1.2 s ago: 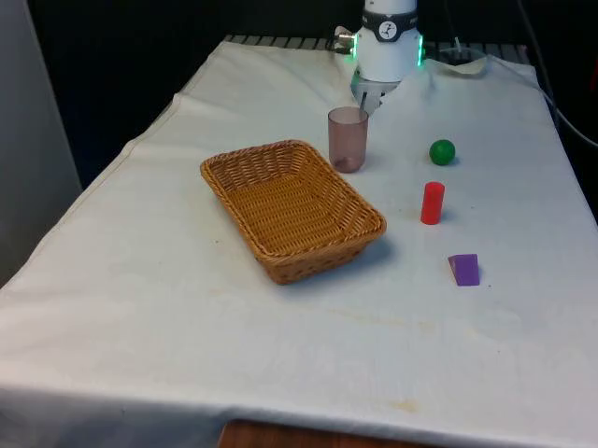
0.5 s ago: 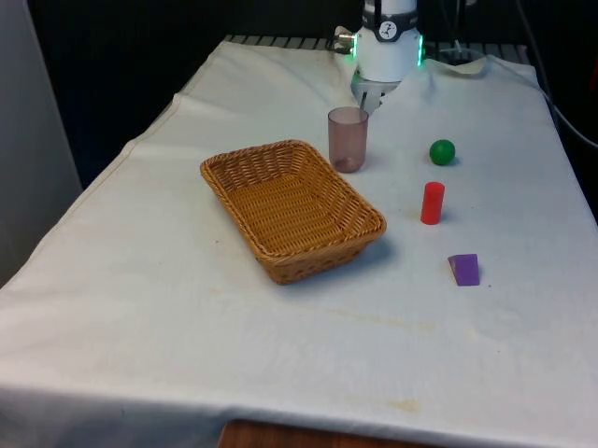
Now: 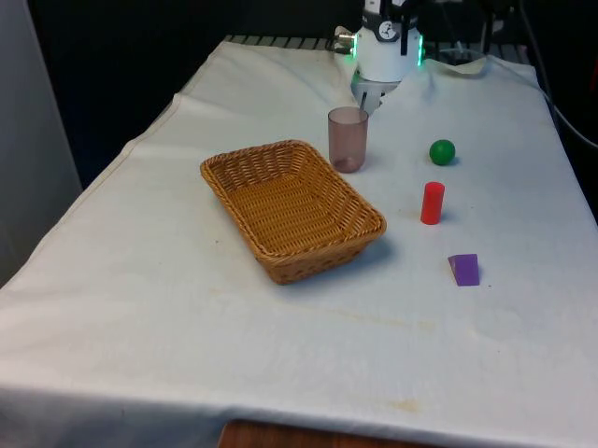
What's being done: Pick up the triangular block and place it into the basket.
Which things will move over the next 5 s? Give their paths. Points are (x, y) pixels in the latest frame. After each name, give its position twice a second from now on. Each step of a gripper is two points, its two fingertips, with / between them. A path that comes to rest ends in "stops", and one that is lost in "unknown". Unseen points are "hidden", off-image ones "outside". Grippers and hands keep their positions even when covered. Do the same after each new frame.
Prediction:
purple triangular block: (464, 270) (464, 270) (464, 270) (464, 270) (464, 270) (464, 270) (464, 270) (464, 270) (464, 270) (464, 264) (464, 248)
black two-finger gripper: (404, 55)/(485, 53) (419, 89)/(497, 86) (430, 126)/(506, 123) (432, 168)/(507, 166) (433, 209)/(508, 210) (438, 232)/(513, 234) (438, 245)/(511, 246) (433, 254)/(505, 255) (426, 261)/(493, 263) (429, 259)/(485, 262) (440, 247)/(481, 249)

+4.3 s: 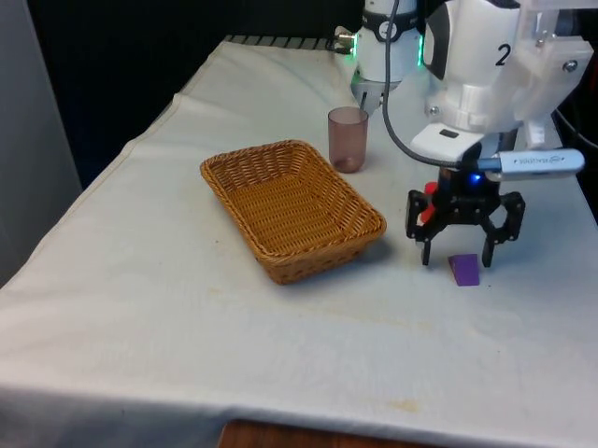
purple triangular block: (464, 270) (464, 254) (464, 239) (464, 207) (442, 185) (405, 182) (359, 188) (313, 195) (287, 207) (292, 217) (297, 226)
black two-finger gripper: (425, 264)/(486, 267) (436, 252)/(482, 254) (446, 240)/(479, 241) (447, 209)/(478, 210) (426, 188)/(457, 188) (389, 185)/(419, 187) (345, 190)/(372, 192) (299, 197)/(326, 201) (274, 207)/(300, 211) (263, 208)/(307, 216) (251, 209)/(315, 220)

